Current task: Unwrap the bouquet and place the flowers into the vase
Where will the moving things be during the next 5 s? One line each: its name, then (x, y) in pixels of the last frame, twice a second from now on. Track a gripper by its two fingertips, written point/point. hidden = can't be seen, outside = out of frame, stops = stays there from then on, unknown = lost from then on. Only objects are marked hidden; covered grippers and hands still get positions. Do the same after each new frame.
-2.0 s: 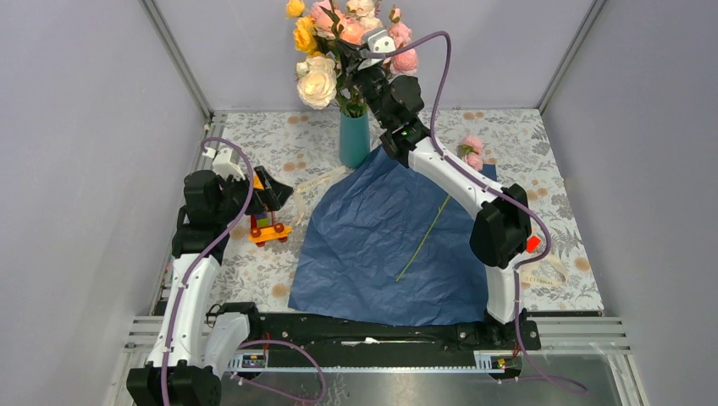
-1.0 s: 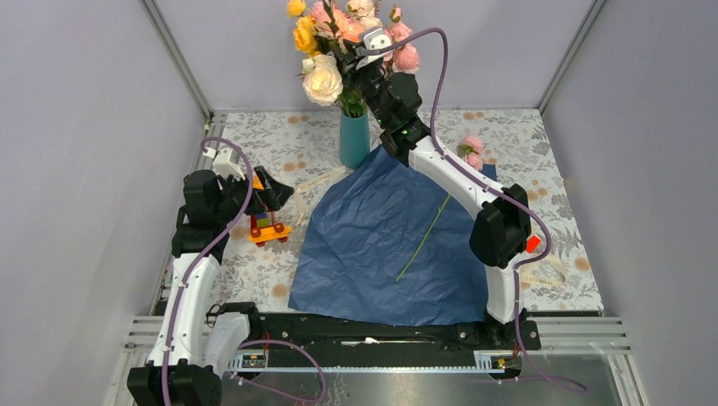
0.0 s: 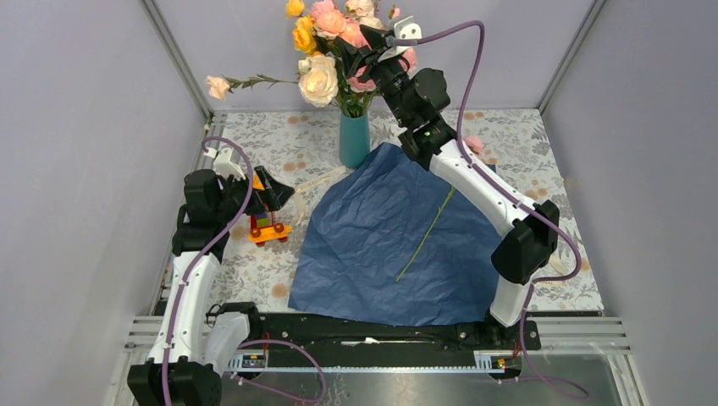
pink rose stem: (442, 206) (442, 206) (442, 206) (442, 206) (442, 206) (442, 206) (442, 206) (442, 206) (442, 206) (441, 207) (419, 212)
robot's left gripper: (268, 192)/(293, 189) (267, 192)/(292, 189) (265, 192)/(290, 188) (255, 193)/(283, 190) (256, 197)/(284, 192) (257, 198)/(284, 194) (258, 198)/(285, 194) (258, 199)/(285, 195) (257, 198)/(284, 194) (258, 197)/(285, 194) (288, 215)/(309, 215)
robot's right gripper: (337, 37)/(360, 26) (343, 43)/(370, 30) (367, 55)/(398, 43) (451, 115)/(485, 115) (460, 162)/(483, 169) (449, 186)/(468, 193) (449, 184)/(461, 189) (450, 188)/(458, 191) (455, 189)/(455, 189) (458, 188)/(458, 188) (429, 189)/(429, 189)

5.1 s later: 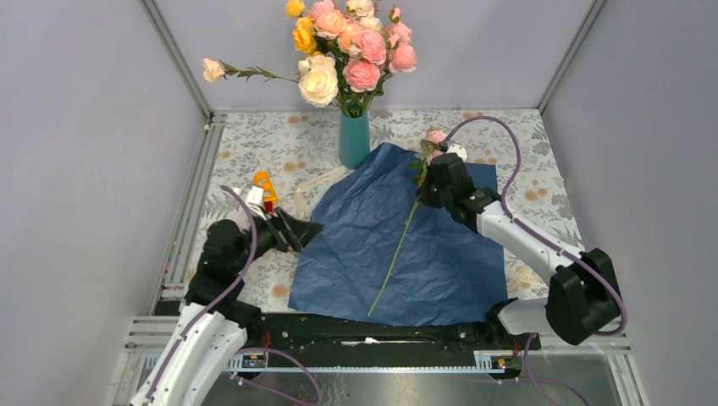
pink rose stem: (411, 214) (390, 217) (389, 211) (391, 198) (390, 182) (387, 177) (381, 163) (393, 108) (391, 66) (369, 57) (369, 54)
small peach flower stem: (251, 73) (251, 73) (251, 73) (251, 73) (251, 73) (251, 73) (251, 73) (251, 73) (251, 73) (248, 87) (237, 128)
robot's left gripper: (306, 222)/(324, 224) (364, 242)/(378, 245) (383, 245)/(386, 246) (383, 237)/(383, 237) (379, 233)/(380, 233) (379, 233)/(379, 233) (374, 228)/(380, 233) (319, 196)/(343, 199) (253, 186)/(284, 183) (244, 190)/(275, 185) (243, 190)/(275, 185)
robot's right gripper: (418, 193)/(418, 193) (394, 195)/(394, 195) (395, 193)/(395, 193) (394, 187)/(415, 188) (385, 183)/(400, 183) (373, 183)/(378, 182) (372, 177)/(372, 177) (390, 139)/(390, 139) (375, 77)/(375, 77) (367, 60)/(367, 60) (366, 55)/(366, 55)

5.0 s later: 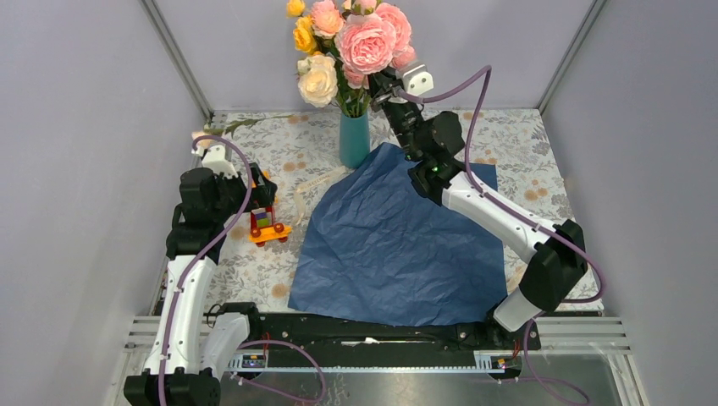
pink rose stem: (369, 54) (363, 55) (354, 59) (354, 63) (355, 66) (356, 71) (357, 75) (356, 80) (351, 85) (348, 90) (347, 92)
small peach flower stem: (237, 128) (237, 128) (237, 128) (237, 127) (236, 126) (236, 122) (238, 108) (258, 82) (264, 88) stops
robot's left gripper: (243, 190)/(275, 185) (243, 190)/(274, 184) (251, 174)/(274, 160) (257, 138)/(265, 120) (255, 130)/(260, 114) (260, 119)/(263, 110) (266, 103)/(267, 102) (294, 80)/(294, 79) (302, 88)/(303, 87) (291, 92)/(291, 92) (289, 96)/(289, 96)
robot's right gripper: (366, 54)/(366, 54) (364, 60)/(364, 60) (358, 69)/(358, 69) (357, 75)/(357, 75) (356, 81)/(356, 81) (356, 90)/(356, 90) (357, 93)/(357, 93) (354, 94)/(354, 94) (353, 96)/(353, 96) (351, 102)/(351, 102) (352, 103)/(352, 103)

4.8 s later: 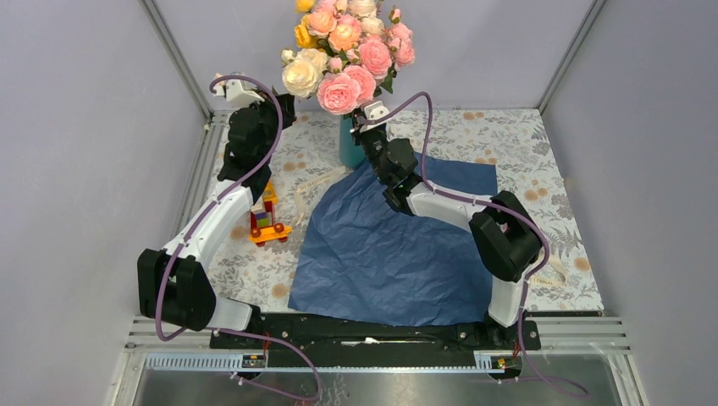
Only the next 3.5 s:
pink rose stem: (347, 93) (348, 91) (350, 90) (352, 101) (357, 101) stops
small peach flower stem: (259, 92) (262, 83) (268, 81) (280, 130) (282, 150) (280, 149) (285, 151) (287, 153)
robot's left gripper: (291, 95)/(292, 94) (301, 84)/(301, 84) (314, 86)/(314, 85) (312, 100)/(315, 98) (293, 105)/(308, 98) (274, 114)/(302, 106) (242, 135)/(274, 126) (214, 169)/(251, 158)
robot's right gripper: (351, 105)/(351, 105) (352, 103)/(352, 103) (354, 103)/(354, 103) (355, 105)/(357, 104) (355, 130)/(367, 126) (360, 136)/(385, 126) (384, 145)/(414, 137) (457, 157)/(487, 162)

